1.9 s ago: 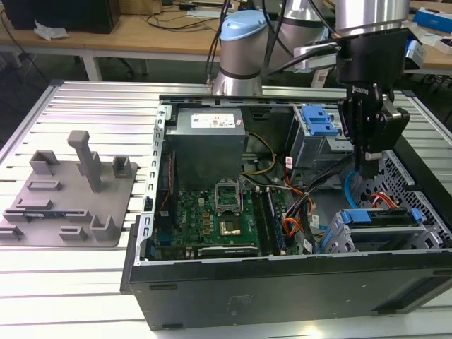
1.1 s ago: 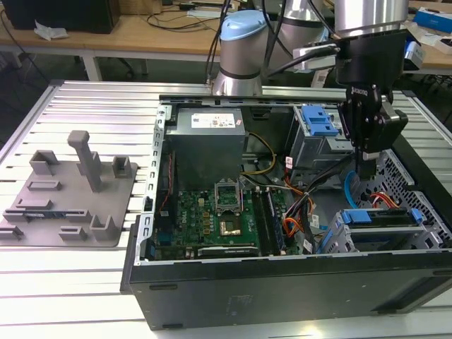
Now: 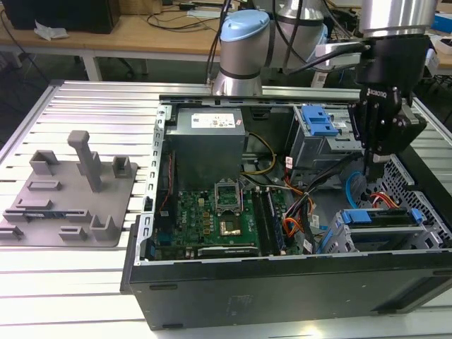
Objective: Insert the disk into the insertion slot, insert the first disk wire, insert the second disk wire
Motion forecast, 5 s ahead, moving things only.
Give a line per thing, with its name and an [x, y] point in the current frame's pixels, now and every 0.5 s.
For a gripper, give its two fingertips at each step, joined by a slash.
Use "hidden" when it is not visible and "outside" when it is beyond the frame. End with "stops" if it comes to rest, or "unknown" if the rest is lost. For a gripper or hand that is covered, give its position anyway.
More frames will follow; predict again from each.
gripper: [372, 175]/[375, 177] [373, 178]/[376, 180] [369, 176]/[372, 178] [361, 181]/[363, 184] [364, 181]/[366, 184] [370, 185]/[372, 188] [378, 189]/[380, 192] [385, 191]/[387, 195] [383, 190]/[386, 193] [381, 196]/[383, 200] [386, 201]/[388, 205]

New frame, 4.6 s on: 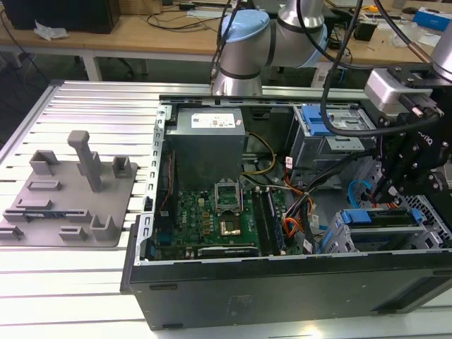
gripper: [381, 196]/[384, 200] [387, 200]/[390, 204] [387, 200]/[389, 204] [386, 199]/[388, 203] [385, 198]/[388, 202] [386, 200]/[389, 204] [387, 201]/[390, 205] stops

